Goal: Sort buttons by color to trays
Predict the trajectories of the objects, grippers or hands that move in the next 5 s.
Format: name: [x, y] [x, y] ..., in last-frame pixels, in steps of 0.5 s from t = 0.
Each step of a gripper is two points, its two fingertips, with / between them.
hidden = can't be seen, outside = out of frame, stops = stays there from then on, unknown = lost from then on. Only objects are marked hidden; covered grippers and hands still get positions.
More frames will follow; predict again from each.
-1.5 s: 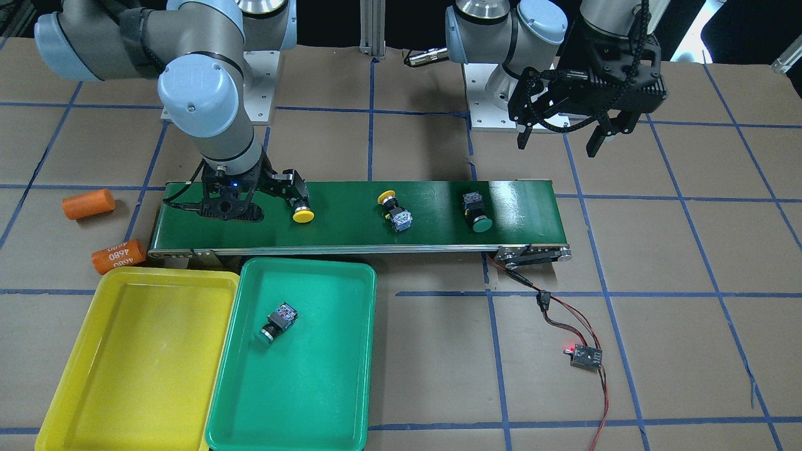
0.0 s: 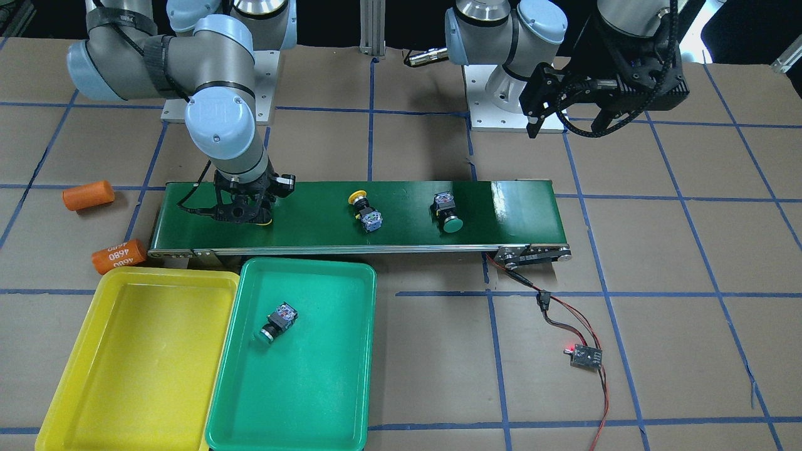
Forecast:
yellow push button: [262, 208] [211, 257] [169, 299] [150, 321] [145, 323] [140, 325] stops
yellow push button: [365, 210] [356, 210] [347, 210] [337, 210] [328, 210] [319, 210] [310, 211] [300, 212] [292, 212] [279, 219] [231, 262]
green push button: [447, 212] [438, 212] [428, 212] [420, 212] [411, 212] [402, 213] [393, 213] [384, 213] [374, 213] [365, 213] [355, 213]
robot's right gripper: [273, 196]/[257, 194] [242, 225]/[225, 222] [181, 298]/[163, 294] [169, 311]/[148, 305] [179, 308]/[131, 294] [214, 262]/[163, 252] [293, 216]/[242, 216] [313, 213]/[268, 217] [317, 209]/[274, 213] [296, 215]/[272, 216] [274, 236]/[249, 236]

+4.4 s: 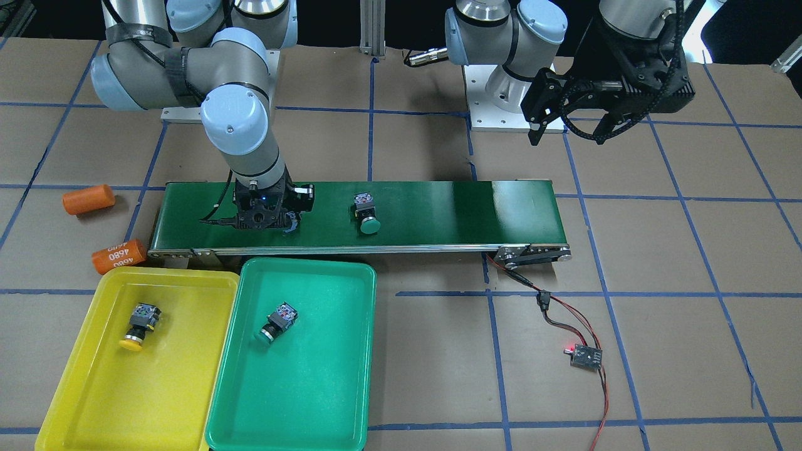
yellow push button: [286, 213] [238, 256] [192, 301] [176, 374] stops
green push button: [366, 213] [356, 213] [346, 213] [336, 213] [326, 213] [316, 213] [306, 213] [295, 214] [286, 215] [275, 220] [264, 227]
robot's right gripper: [301, 214]/[271, 215] [281, 230]/[257, 230] [209, 299]/[183, 297] [200, 331]/[148, 325] [212, 229]/[157, 224] [277, 187]/[227, 190] [295, 185]/[249, 189] [309, 191]/[264, 193] [309, 195]/[268, 197] [295, 198]/[268, 198] [277, 209]/[256, 208]

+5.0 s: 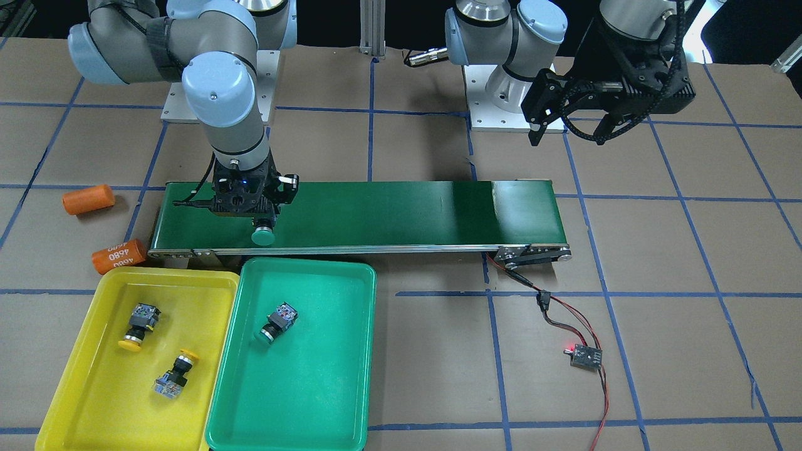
green push button: [263, 225] [279, 267] [300, 300] [312, 313] stops
robot's right gripper: [277, 208]/[256, 208] [283, 246]/[260, 246] [316, 274]/[294, 276] [324, 271]/[286, 275] [297, 239]/[245, 239] [247, 173]/[192, 173] [214, 144]/[157, 144] [214, 126]/[156, 127] [215, 122]/[156, 122] [218, 112]/[155, 111] [220, 109]/[158, 109]

